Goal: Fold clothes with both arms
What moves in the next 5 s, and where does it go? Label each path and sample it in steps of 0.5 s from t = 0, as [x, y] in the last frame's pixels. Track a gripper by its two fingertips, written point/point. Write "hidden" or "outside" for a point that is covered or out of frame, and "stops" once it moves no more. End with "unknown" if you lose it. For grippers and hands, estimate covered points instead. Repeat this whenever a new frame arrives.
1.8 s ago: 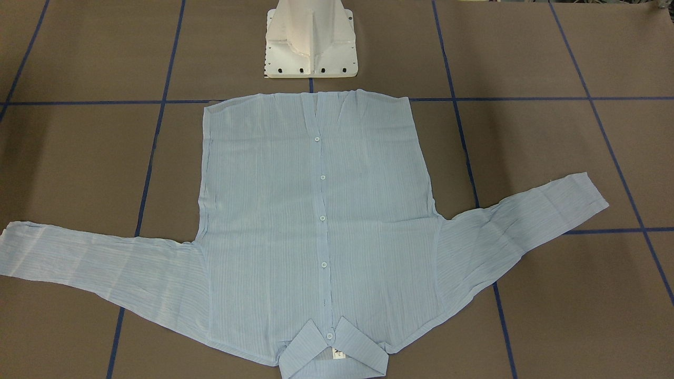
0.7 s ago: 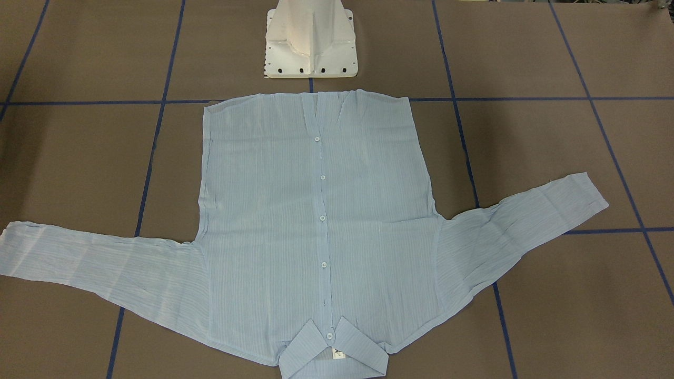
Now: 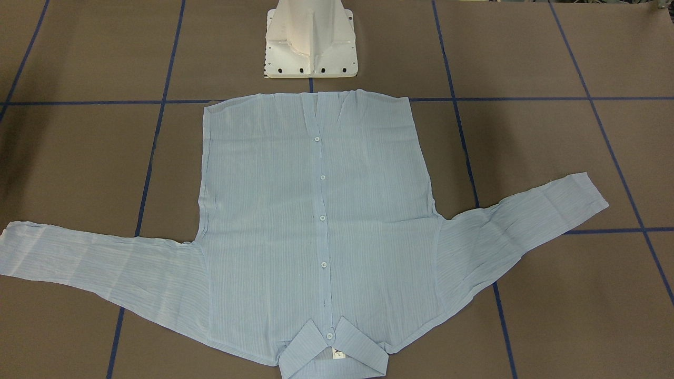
robot's right gripper: outside outside [9, 234]/outside [15, 234]/outside [20, 233]/outside [18, 235]/outside [18, 235]/outside [17, 236]/outside [16, 236]/outside [14, 236]/outside [10, 238]/[1, 240]

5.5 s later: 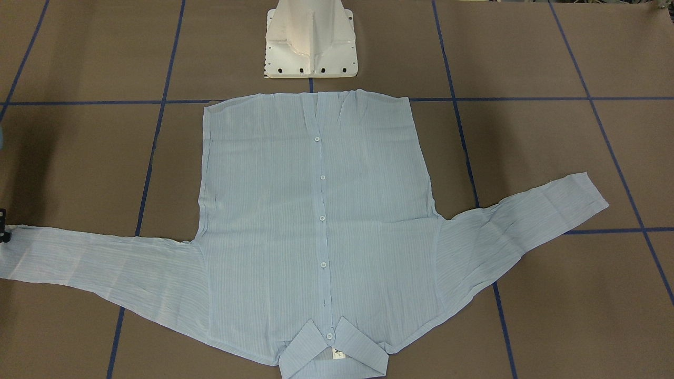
light blue button-up shirt: [306, 232] [307, 233] [312, 233] [323, 232] [334, 231] stops
robot's left gripper: outside outside outside outside outside outside outside outside outside/[658, 193] [641, 180]/[613, 183] [609, 173]/[582, 178]
robot's right gripper: [7, 239]/[6, 240] [2, 237]/[1, 237] [60, 238]/[59, 239] [223, 239]/[222, 239] [329, 241]/[329, 241] [353, 233]/[352, 233] [380, 221]/[368, 226] [398, 209]/[361, 224] [369, 208]/[325, 216] [295, 209]/[249, 218] [254, 211]/[207, 221]

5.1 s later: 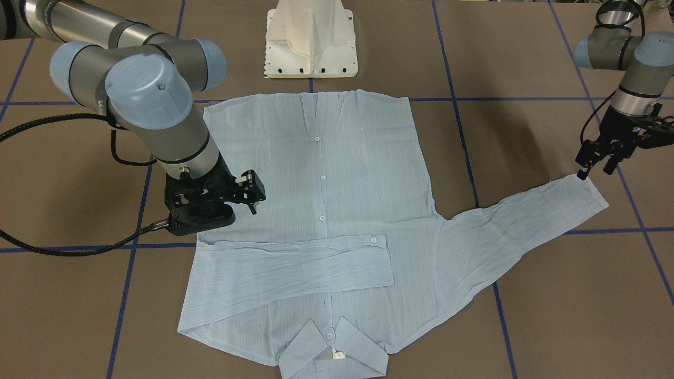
light blue button-up shirt: [338, 231] [338, 231] [338, 231] [339, 231] [340, 231] [340, 231] [339, 231] [334, 231] [328, 232] [321, 233] [321, 233]
robot's left gripper: [607, 173]/[580, 178] [602, 174]/[580, 179] [600, 175]/[581, 179] [593, 175]/[576, 179] [589, 177]/[577, 179] [582, 178]/[581, 178] [569, 171]/[569, 171] [525, 195]/[523, 195] [443, 231]/[442, 231] [338, 247]/[337, 248] [301, 232]/[300, 232]
robot's right gripper: [253, 211]/[206, 221] [252, 210]/[205, 220] [251, 209]/[204, 220] [250, 210]/[203, 220] [249, 210]/[202, 220] [246, 211]/[198, 221] [232, 207]/[185, 217] [194, 207]/[148, 214] [154, 211]/[106, 217] [132, 207]/[83, 211] [131, 206]/[82, 210]

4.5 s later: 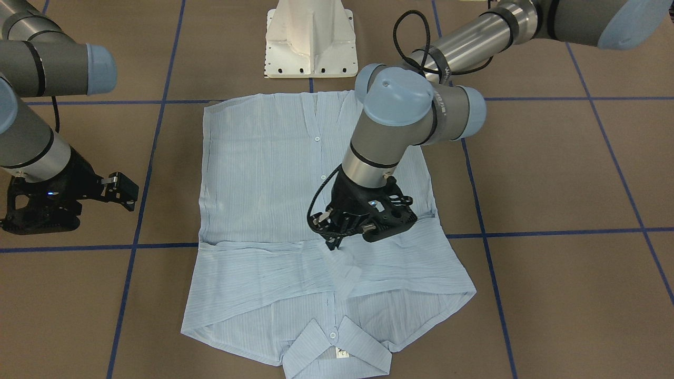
robot's left gripper: [337, 247]/[336, 247] [301, 231]/[299, 232] [289, 220]/[288, 221] [281, 213]/[279, 213] [265, 200]/[240, 201] [313, 204]/[275, 204] [379, 168]/[341, 166] [417, 135]/[380, 131] [422, 126]/[385, 122] stops
robot's right gripper: [132, 207]/[83, 211] [131, 206]/[82, 210] [131, 207]/[82, 211] [131, 208]/[82, 211] [131, 207]/[83, 211] [134, 196]/[86, 201] [176, 158]/[134, 162] [207, 134]/[171, 138] [221, 116]/[188, 119] [220, 113]/[195, 116] [216, 114]/[201, 115]

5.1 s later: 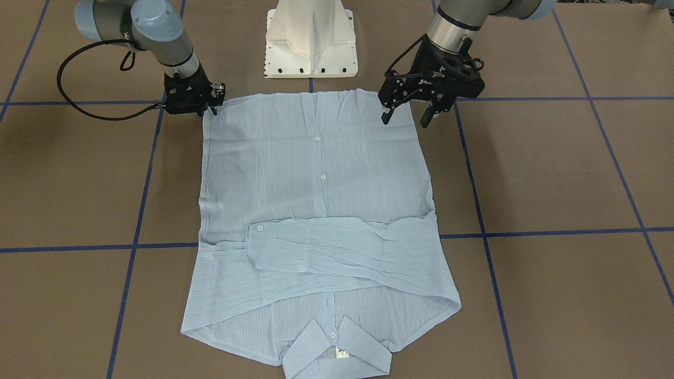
robot's left gripper: [421, 127]/[385, 123] [420, 126]/[384, 123] [420, 126]/[384, 123] [420, 127]/[385, 123] [422, 127]/[387, 124] [411, 111]/[380, 112] [411, 94]/[385, 99] [418, 96]/[394, 101] [415, 99]/[396, 104] stops
robot's right gripper: [216, 114]/[201, 115] [215, 113]/[202, 115] [213, 113]/[199, 114] [211, 113]/[202, 114] [209, 110]/[209, 110] [215, 102]/[215, 102] [219, 99]/[219, 99] [219, 98]/[219, 98] [217, 99]/[217, 99] stops

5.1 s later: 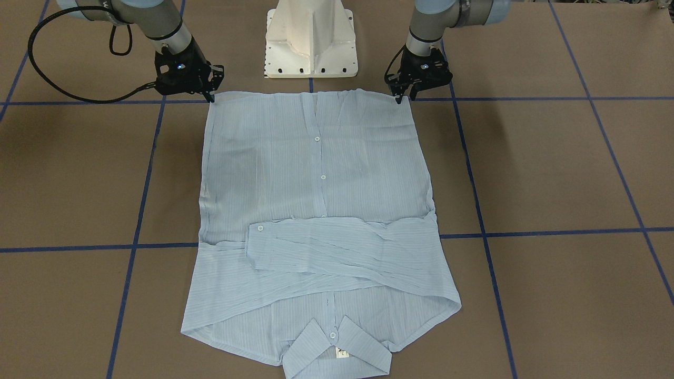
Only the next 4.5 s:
light blue button-up shirt: [320, 232] [320, 232] [320, 232] [320, 232] [319, 232] [319, 234] [319, 237] [319, 239] [320, 241] [321, 258]
robot's left gripper: [410, 99]/[397, 102] [410, 101]/[398, 103] [406, 101]/[401, 103] [402, 97]/[401, 97] [407, 102]/[407, 102] [414, 108]/[413, 108] [415, 108]/[415, 108] [416, 104]/[415, 104] [428, 112]/[428, 112] [447, 147]/[447, 147]
robot's right gripper: [212, 101]/[212, 101] [212, 102]/[212, 102] [211, 102]/[211, 102] [209, 103]/[209, 103] [204, 107]/[204, 107] [199, 109]/[199, 109] [187, 112]/[187, 112] [186, 113]/[186, 113] [192, 118]/[192, 118] [187, 158]/[187, 158]

